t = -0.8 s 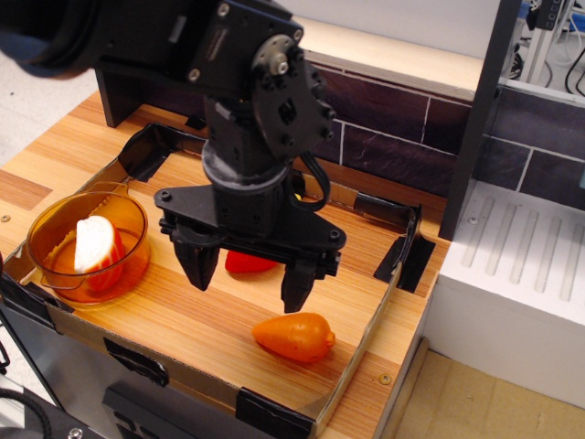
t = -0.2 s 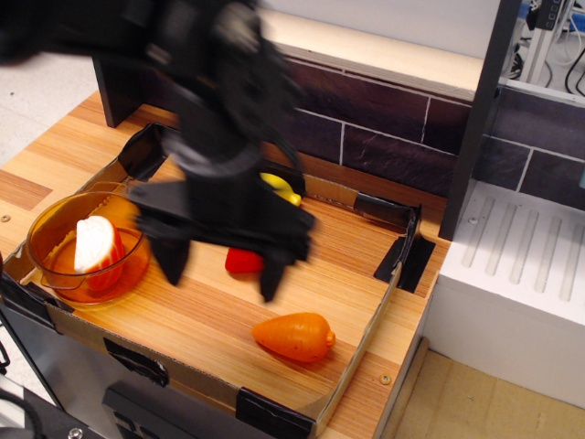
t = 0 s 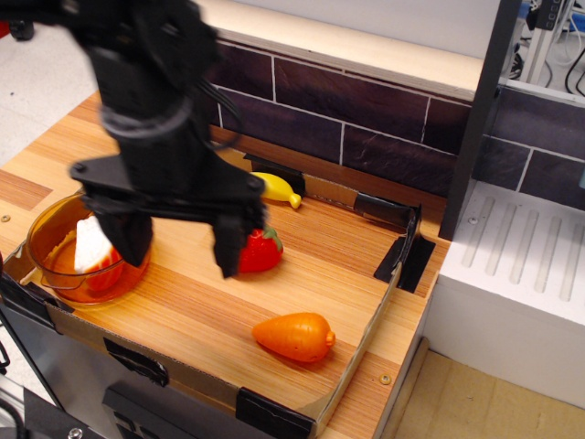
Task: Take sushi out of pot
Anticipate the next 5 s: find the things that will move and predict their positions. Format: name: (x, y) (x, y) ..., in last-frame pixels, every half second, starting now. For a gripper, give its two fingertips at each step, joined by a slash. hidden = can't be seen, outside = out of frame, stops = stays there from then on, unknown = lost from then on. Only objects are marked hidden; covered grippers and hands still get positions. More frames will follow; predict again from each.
toy salmon sushi: (98, 254) (98, 254) (98, 254) (98, 254) (96, 255) (92, 256) (73, 221) (83, 152) (115, 131) (139, 139) (158, 158)
black robot gripper: (135, 266)/(228, 278) (71, 245)/(157, 247) (41, 224)/(121, 219) (43, 232)/(121, 226) (47, 254)/(123, 247) (57, 263)/(121, 256) (40, 228)/(105, 224) (49, 161)/(118, 157) (85, 137)/(146, 137) (113, 143)/(168, 145) (133, 163)/(185, 165)

